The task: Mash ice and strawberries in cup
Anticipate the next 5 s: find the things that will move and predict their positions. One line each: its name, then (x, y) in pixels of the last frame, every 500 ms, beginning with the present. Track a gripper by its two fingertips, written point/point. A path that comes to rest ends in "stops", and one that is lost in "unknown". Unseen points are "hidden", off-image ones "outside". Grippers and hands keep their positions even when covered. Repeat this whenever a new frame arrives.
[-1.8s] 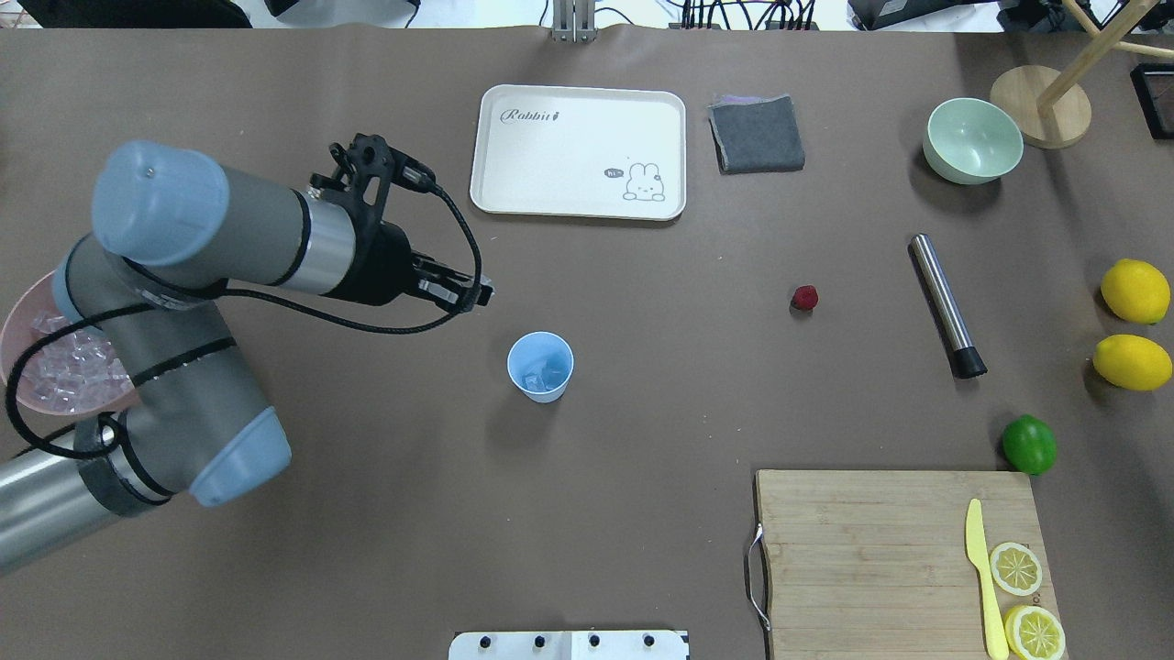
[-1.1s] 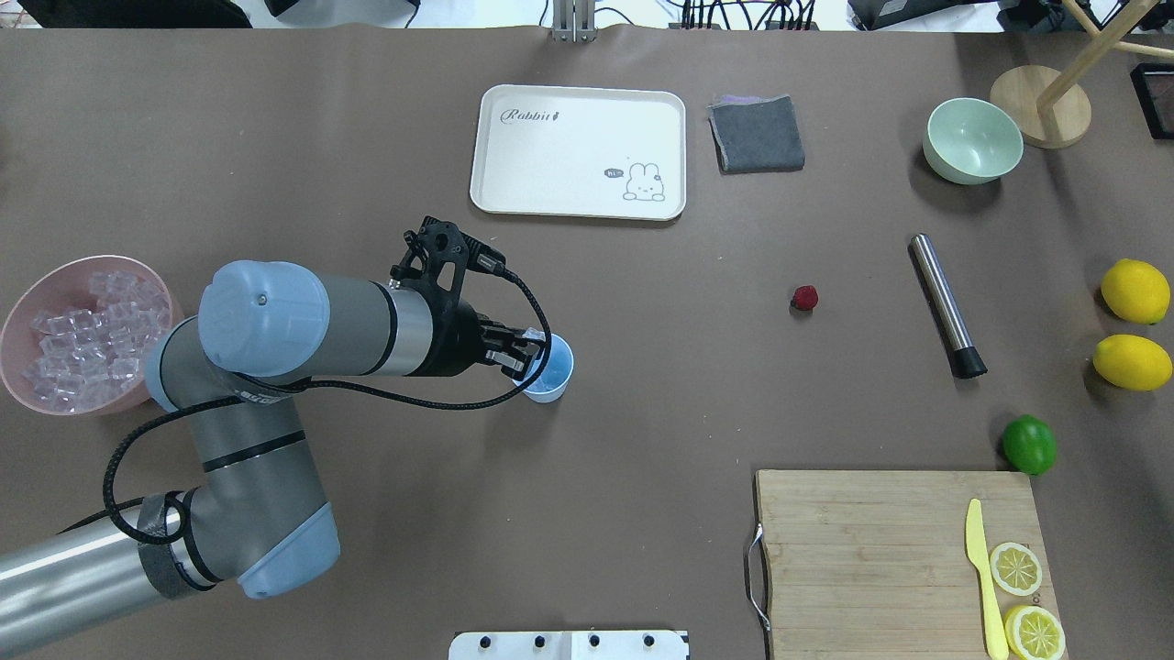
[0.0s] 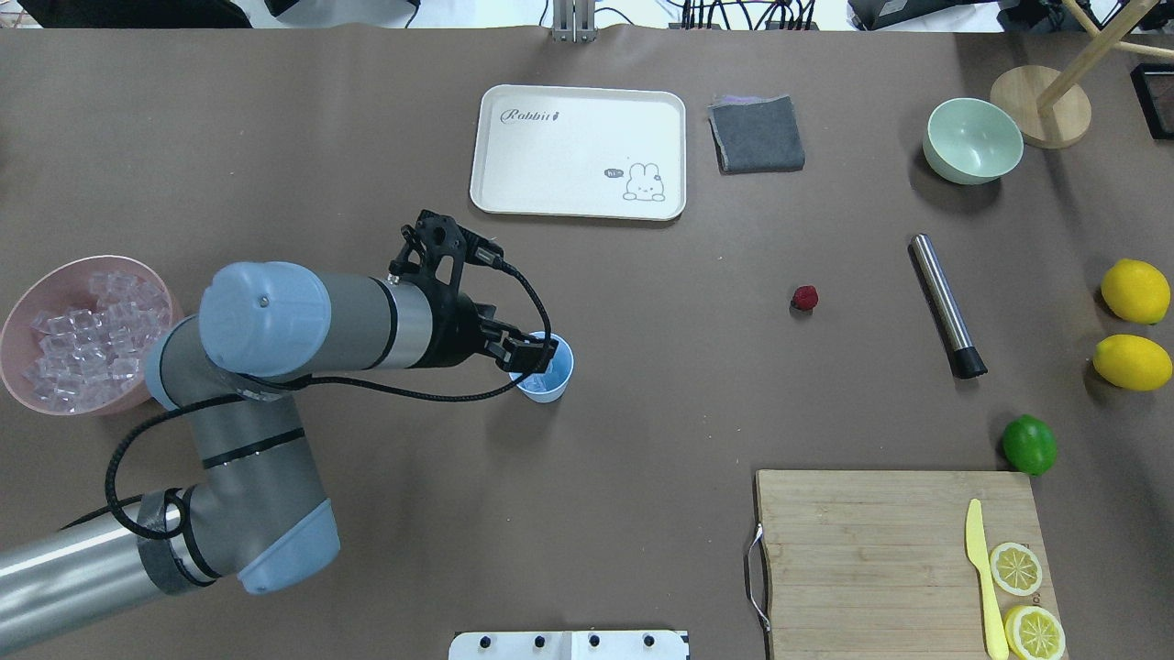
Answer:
robot's left gripper: (496, 316)/(550, 348) (405, 228)/(459, 255) (253, 148)/(305, 175) (110, 84)/(165, 112) (24, 58)/(81, 87) outside/(46, 84) outside/(42, 85) outside/(33, 88) stops
robot's right gripper: outside (1159, 200)/outside (1027, 165)/(1092, 148) (883, 194)/(950, 177) (820, 252)/(885, 231) (798, 286)/(860, 262) (788, 299)/(848, 273) (781, 300)/(836, 274) (775, 301)/(825, 279) (777, 303)/(816, 285) (782, 304)/(810, 291)

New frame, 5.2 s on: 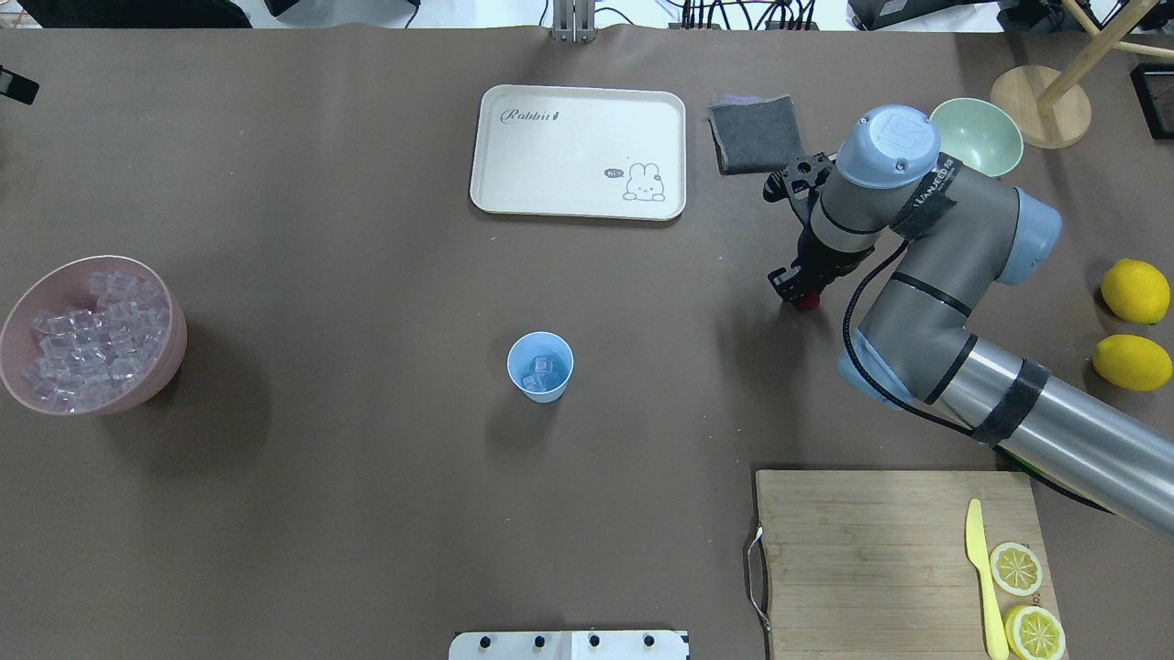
red strawberry: (805, 297) (787, 260) (768, 222) (718, 232) (657, 258) (611, 282) (564, 320) (535, 349) (530, 359) stops
robot's left gripper: outside/(32, 94) outside/(33, 95) outside/(28, 101) outside/(24, 101) outside/(24, 101) outside/(24, 103) outside/(16, 115) stops
robot's right gripper: (789, 301)/(808, 292) (791, 260)/(811, 252) (763, 223)/(784, 214) (696, 222)/(716, 210) (636, 257)/(655, 244) (577, 287)/(596, 272) (539, 325)/(558, 308) (525, 340)/(544, 323) (519, 347)/(537, 330) (516, 348)/(534, 331) (509, 346)/(538, 320)

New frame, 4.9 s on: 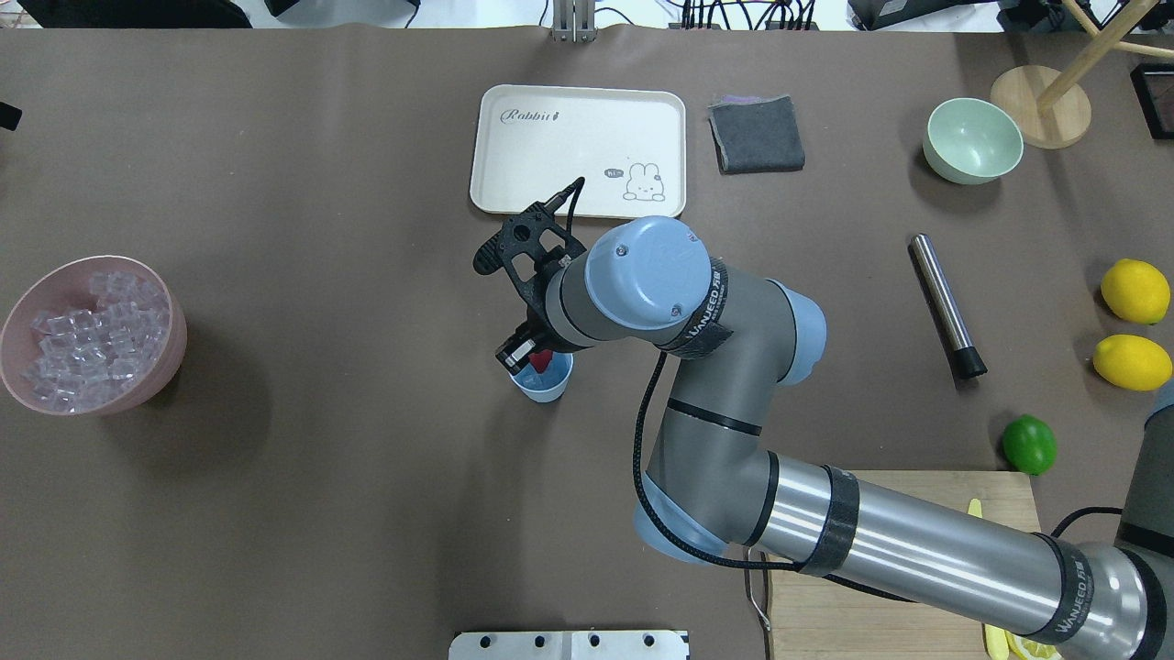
robot's left gripper: outside/(15, 120) outside/(16, 119) outside/(17, 115) outside/(18, 113) outside/(18, 111) outside/(21, 103) outside/(23, 98) outside/(33, 90) outside/(53, 83) outside/(54, 76) outside/(65, 72)
robot's right gripper: (511, 345)/(535, 322) (502, 345)/(546, 304) (546, 294)/(600, 250) (651, 212)/(709, 183) (763, 176)/(826, 158) (843, 193)/(907, 180) (899, 211)/(964, 201) (911, 232)/(975, 222) (903, 250)/(965, 240) (897, 262)/(949, 253) (905, 266)/(936, 260)

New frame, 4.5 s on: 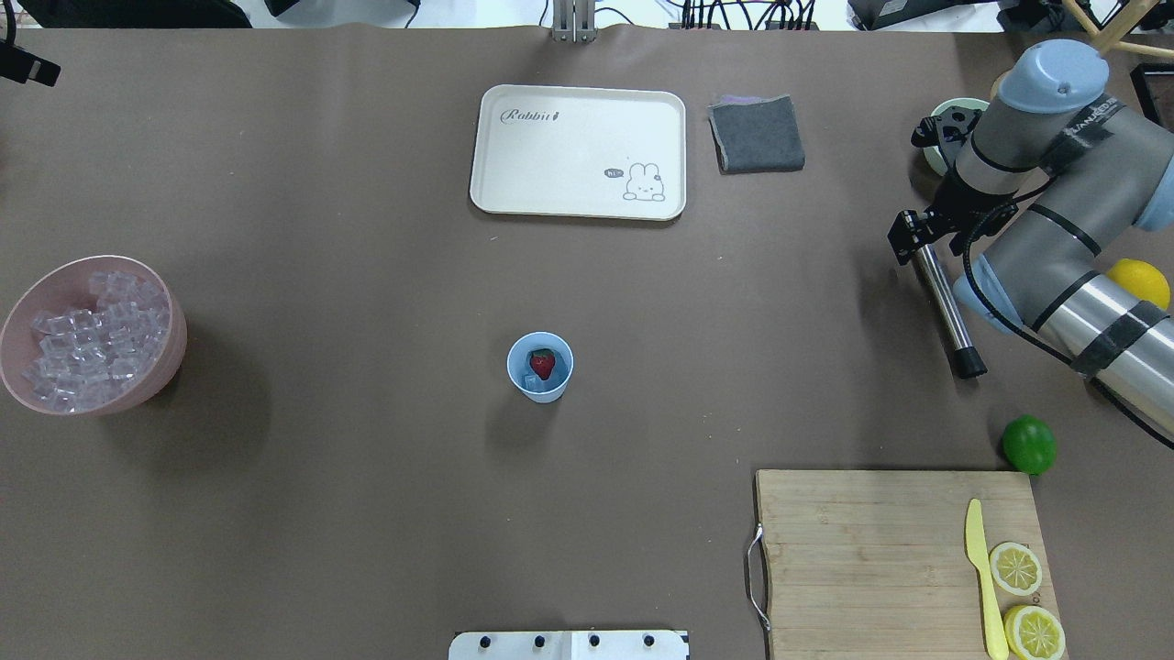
steel muddler with black tip: (947, 304) (946, 300) (945, 295) (942, 263) (928, 204) (882, 155) (826, 110) (758, 90) (666, 113) (599, 162) (562, 220)
robot's left gripper: outside/(54, 76) outside/(65, 71) (4, 31)/(73, 71) (6, 32)/(75, 72) (9, 44)/(76, 83) (5, 70)/(70, 105) (3, 80)/(68, 112) (0, 89)/(65, 120) outside/(57, 136) outside/(50, 151) outside/(47, 167)
robot's right gripper: (897, 262)/(948, 253) (905, 266)/(936, 261) (910, 256)/(928, 252) (910, 209)/(929, 206) (901, 149)/(921, 145) (858, 78)/(878, 75) (814, 29)/(835, 26) (733, 15)/(755, 12) (646, 44)/(669, 41) (585, 97)/(610, 93) (547, 167)/(573, 160)

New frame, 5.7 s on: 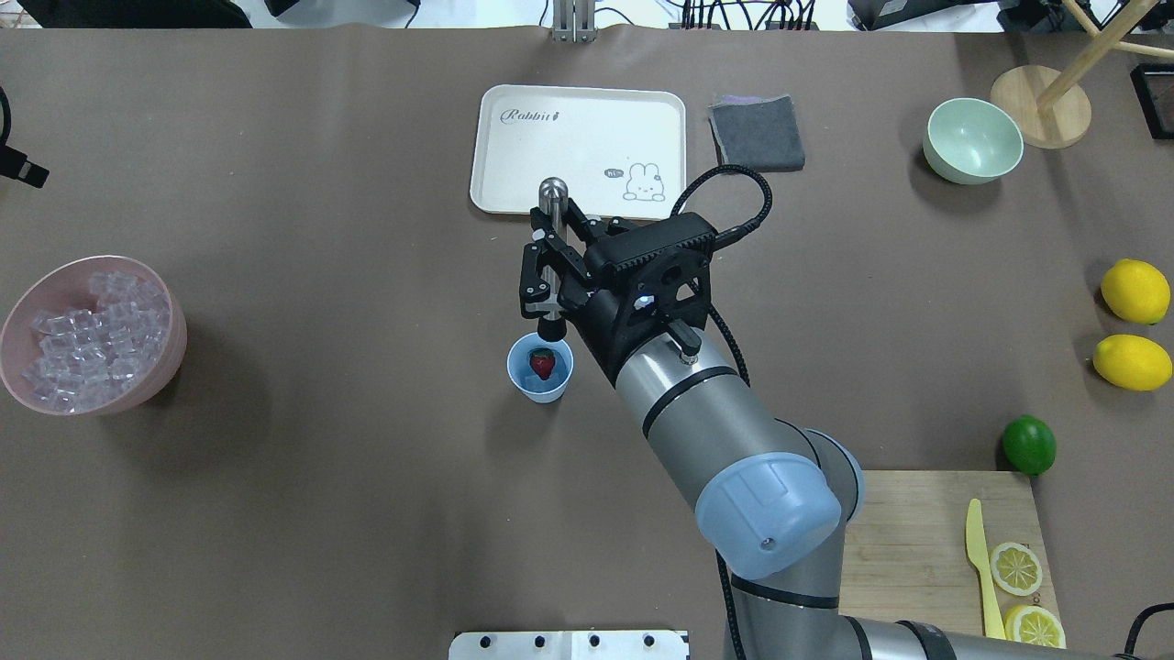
steel muddler with black tip: (552, 260) (544, 275) (533, 294) (532, 306) (532, 313) (524, 313) (517, 299) (521, 273) (522, 279) (528, 289) (528, 308)
robot's right gripper: (534, 212)/(560, 204) (517, 234)/(544, 226) (510, 248)/(535, 239) (509, 262)/(534, 253) (509, 274)/(533, 265) (500, 274)/(524, 265) (486, 256)/(511, 246) (494, 226)/(520, 217) (497, 234)/(522, 224) (503, 243)/(527, 233) (500, 267)/(523, 257)

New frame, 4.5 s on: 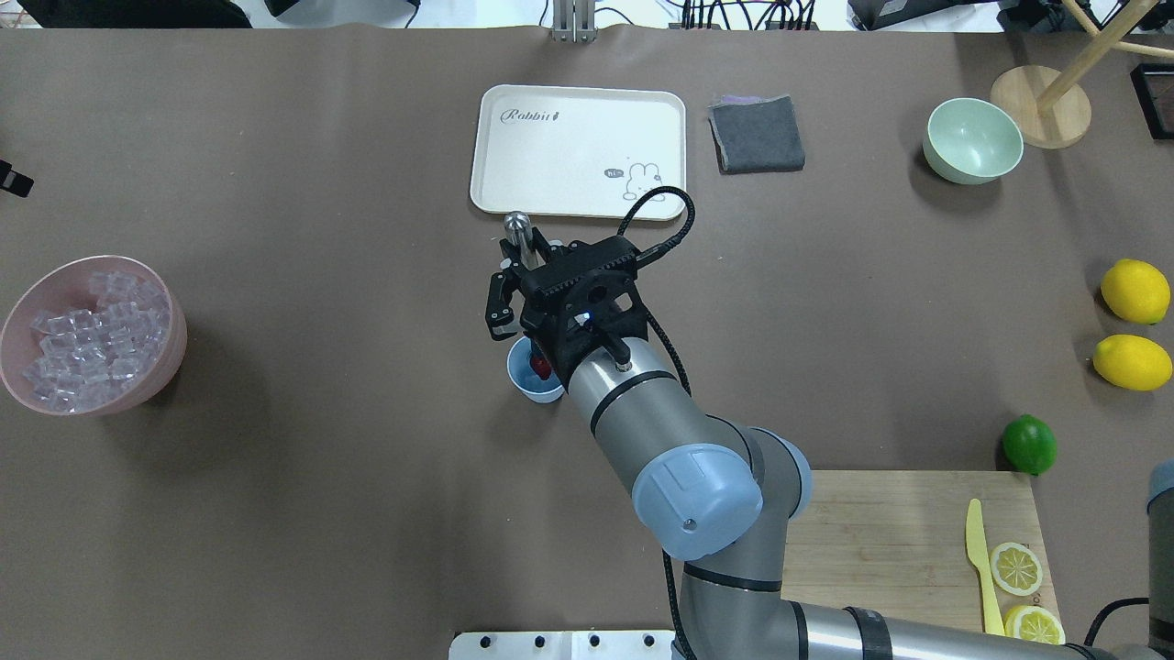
steel muddler with black tip: (528, 290) (528, 309) (526, 307) (523, 267) (588, 196) (687, 160) (782, 165) (872, 198) (903, 224) (929, 254) (938, 264)
robot's left gripper: outside/(25, 188) outside/(27, 187) outside/(32, 186) outside/(36, 181) outside/(42, 172) outside/(39, 146) outside/(25, 134) outside/(12, 126) outside/(5, 124) stops
robot's right gripper: (503, 244)/(527, 234) (500, 268)/(523, 258) (497, 264)/(521, 254) (491, 217)/(516, 207) (550, 139)/(572, 130) (664, 97)/(683, 93) (767, 106)/(784, 105) (849, 141)/(864, 143) (888, 178)/(902, 180) (902, 208)/(916, 209) (917, 224)/(931, 225)

